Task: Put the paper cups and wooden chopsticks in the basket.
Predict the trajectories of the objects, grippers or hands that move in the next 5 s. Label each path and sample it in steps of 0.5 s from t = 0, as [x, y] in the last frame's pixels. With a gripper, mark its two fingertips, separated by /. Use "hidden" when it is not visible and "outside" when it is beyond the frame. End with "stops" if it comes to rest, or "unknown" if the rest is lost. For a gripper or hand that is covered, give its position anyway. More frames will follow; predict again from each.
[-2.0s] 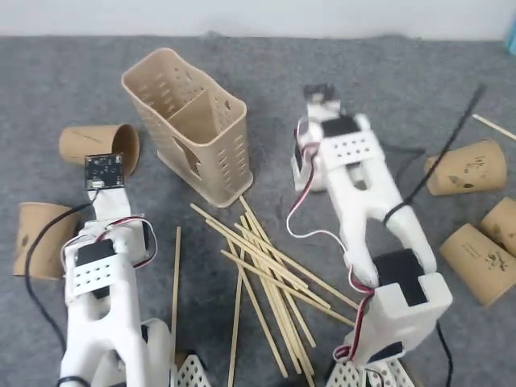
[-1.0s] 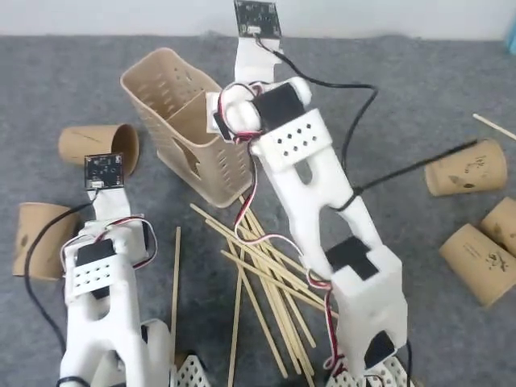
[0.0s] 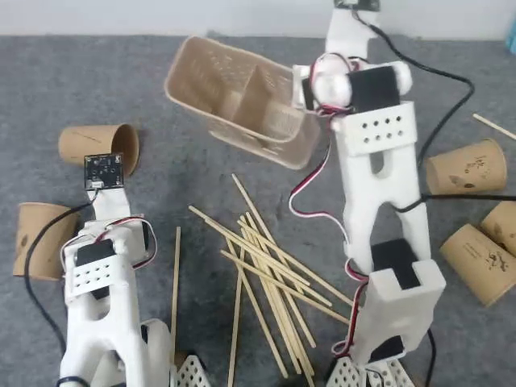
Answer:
beige plastic basket: [246, 103] [293, 139] [285, 150] [295, 144] [290, 153] [292, 154] [298, 148] [299, 148] [306, 149] [314, 149] [315, 149]
right gripper: [314, 121]/[321, 122] [359, 135]/[365, 135] [348, 150]/[355, 148] [360, 133]/[371, 131] [359, 144]/[372, 148] [364, 144]/[384, 153] [373, 146]/[399, 156] [352, 160]/[377, 165] [363, 153]/[385, 153] [374, 146]/[393, 141] [438, 177]/[460, 175]

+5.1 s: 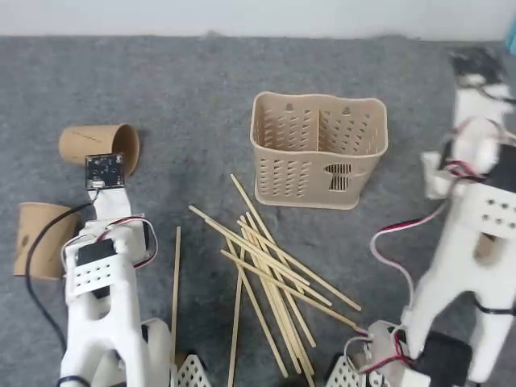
brown paper cup: [508, 230] [508, 230] [508, 230] hidden hidden [513, 162] [489, 85] [400, 101] [377, 111] [365, 113] [361, 115]
right gripper: [453, 185]/[476, 184] outside outside outside outside outside [492, 118]/[500, 110] [420, 122]/[426, 115] [396, 126]/[401, 120] [389, 129]/[400, 113] [395, 135]/[413, 114]

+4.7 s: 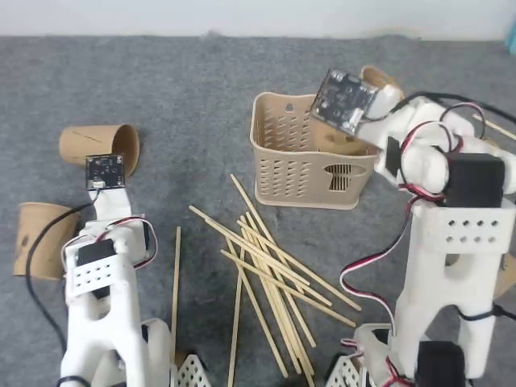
brown paper cup: [360, 113] [361, 116] [361, 116] [357, 112] [353, 108] [357, 106] [361, 117] [351, 133] stops
brown paper cup: [481, 264] hidden hidden hidden hidden [481, 264] [481, 264] [481, 264] [481, 264] [482, 262] [488, 250]
right gripper: [387, 131]/[401, 109] [400, 139]/[421, 118] [435, 158]/[460, 152] [414, 143]/[437, 144] [393, 128]/[414, 135] [386, 118]/[401, 126] [389, 119]/[405, 123] [426, 154]/[450, 163] [496, 234]/[513, 250] [500, 281]/[512, 298] [495, 278]/[509, 293]

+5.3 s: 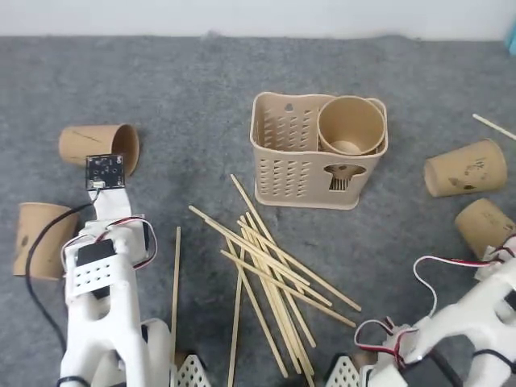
brown paper cup: [493, 237] [501, 270] [507, 296] [508, 291] [509, 287] [504, 259] [503, 251] [502, 246] [502, 252] [504, 259] [507, 260]
right gripper: [498, 276]/[511, 290] [498, 293]/[511, 304] [499, 307]/[511, 315] [500, 310]/[512, 319] [501, 314]/[513, 323] [498, 289]/[511, 298] [495, 280]/[508, 288] [491, 271]/[506, 278] [488, 268]/[506, 273] [493, 281]/[510, 280] [495, 292]/[510, 284]

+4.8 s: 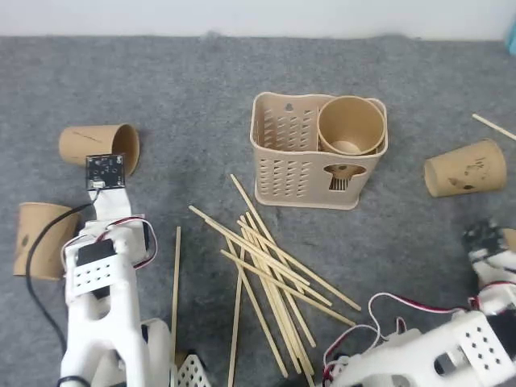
brown paper cup: [508, 260] [504, 260] [483, 273] [456, 292] [452, 287] [459, 271] [466, 248] [464, 141] [370, 78] [363, 100] [360, 123]
right gripper: [497, 293]/[513, 285] [491, 290]/[503, 281] [483, 294]/[492, 290] [480, 300]/[488, 301] [484, 290]/[492, 293] [489, 272]/[496, 276] [494, 249]/[501, 253] [491, 157]/[498, 162] [404, 100]/[412, 104] [393, 118]/[401, 121] [395, 133]/[405, 136]

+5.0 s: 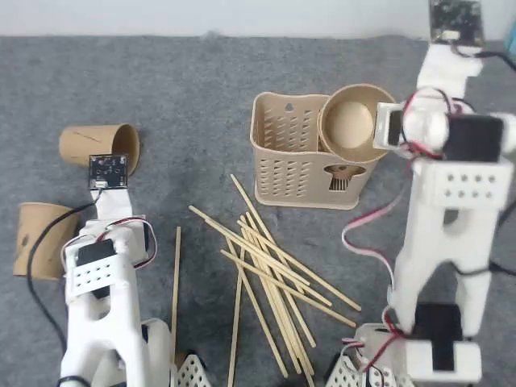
brown paper cup: hidden hidden hidden [467, 170] [466, 170] [465, 171] [441, 178] [402, 182] [387, 195] [381, 213] [380, 214]
right gripper: [393, 133]/[402, 135] [415, 134]/[439, 140] [475, 160]/[487, 172] [509, 174]/[514, 188] [504, 171]/[511, 181] [499, 167]/[508, 175] [474, 167]/[483, 173] [426, 159]/[435, 164] [406, 174]/[414, 179] [405, 198]/[413, 201] [406, 212]/[415, 216]

